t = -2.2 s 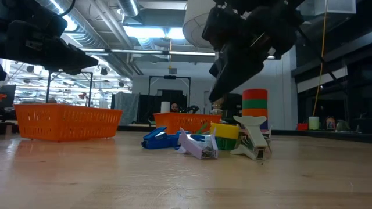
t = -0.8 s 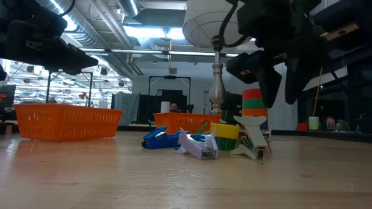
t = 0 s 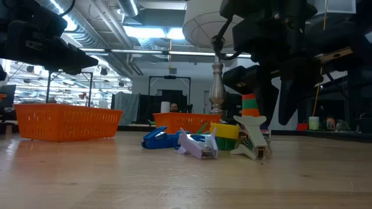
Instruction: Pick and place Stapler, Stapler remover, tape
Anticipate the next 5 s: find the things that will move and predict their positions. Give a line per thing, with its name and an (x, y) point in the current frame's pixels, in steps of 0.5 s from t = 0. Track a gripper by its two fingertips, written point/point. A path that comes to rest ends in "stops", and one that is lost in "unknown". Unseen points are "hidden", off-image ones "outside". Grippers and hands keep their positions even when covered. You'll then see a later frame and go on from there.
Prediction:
white staple remover: (259, 140) (257, 140) (253, 136) (247, 129) (231, 119) (212, 98) (199, 80) (189, 79) (175, 86) (176, 100) hidden
yellow stapler: (225, 131) (225, 131) (229, 134) (234, 139) stops
robot's right gripper: (284, 119)/(268, 121) (277, 126)/(265, 126) (265, 126)/(263, 126) (249, 123)/(249, 123) (229, 103)/(229, 103) (207, 75)/(207, 75) (194, 54)/(194, 54) (188, 62)/(188, 62) (172, 71)/(172, 71) (178, 89)/(178, 89) (178, 89)/(179, 90)

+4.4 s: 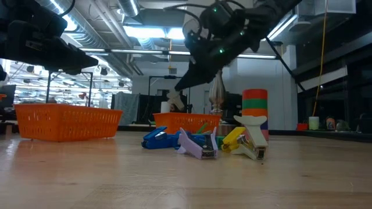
robot's right gripper: (177, 86)/(177, 86) (178, 89)/(178, 90) (177, 88)/(179, 90) (177, 88)/(179, 90) (177, 89)/(179, 91) (180, 87)/(179, 90) (224, 71)/(221, 77) (265, 69)/(260, 81) (262, 92)/(260, 109) (264, 110)/(263, 126) (258, 115)/(257, 116)

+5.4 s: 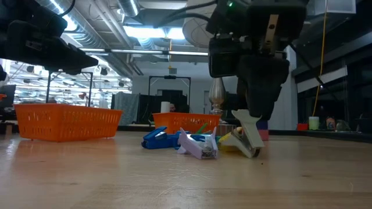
white staple remover: (245, 135) (212, 88) (190, 63) (187, 69) (184, 81) (182, 93) (180, 103) hidden hidden hidden hidden
robot's right gripper: (253, 111)/(253, 112) (217, 64)/(217, 65) (196, 43)/(196, 44) (197, 55)/(197, 56) (200, 73)/(200, 73) (183, 78)/(183, 78) (185, 94)/(186, 95) (186, 75)/(189, 79) (198, 66)/(199, 71) (194, 55)/(195, 62) (197, 44)/(197, 53)

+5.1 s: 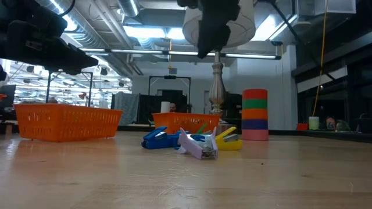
lilac staple remover: (198, 146) (198, 146) (198, 146) (198, 146) (198, 146) (198, 146) (198, 146) (199, 147) (199, 146) (199, 145) (184, 109)
robot's right gripper: (203, 42)/(203, 51) (215, 34)/(212, 43) (263, 73)/(251, 77) (275, 105)/(265, 105) (279, 136)/(274, 133) (278, 145)/(258, 144) (237, 132)/(216, 126) (225, 125)/(204, 118) (226, 134)/(205, 127) (215, 135)/(213, 135) (192, 87)/(192, 87)

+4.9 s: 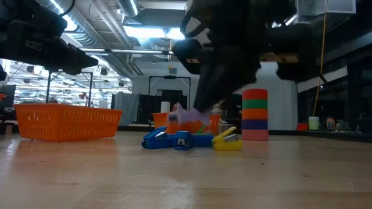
lilac staple remover: (189, 116) (166, 81) (173, 87) (183, 104) hidden hidden hidden hidden hidden hidden hidden
robot's right gripper: (198, 101)/(197, 101) (172, 70)/(172, 70) (174, 79)/(174, 79) (181, 86)/(182, 86) (180, 86)/(185, 88) (183, 90)/(187, 92) (184, 82)/(187, 85) (184, 80)/(189, 82) (210, 97)/(216, 99) (216, 127)/(222, 125) (209, 133)/(215, 132)

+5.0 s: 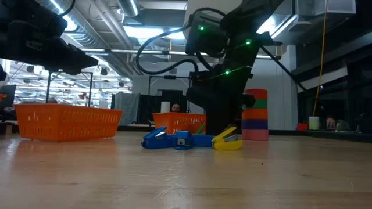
orange plastic basket: (186, 124) (178, 124) (174, 124) stops
robot's right gripper: (209, 133)/(215, 132) (185, 115)/(191, 113) (180, 108)/(184, 106) (172, 107)/(174, 104) (181, 84)/(182, 85) (204, 62)/(202, 67) (256, 23)/(249, 31) (315, 4)/(300, 14) (340, 18)/(322, 27) (337, 23)/(320, 31) (337, 23)/(320, 31)

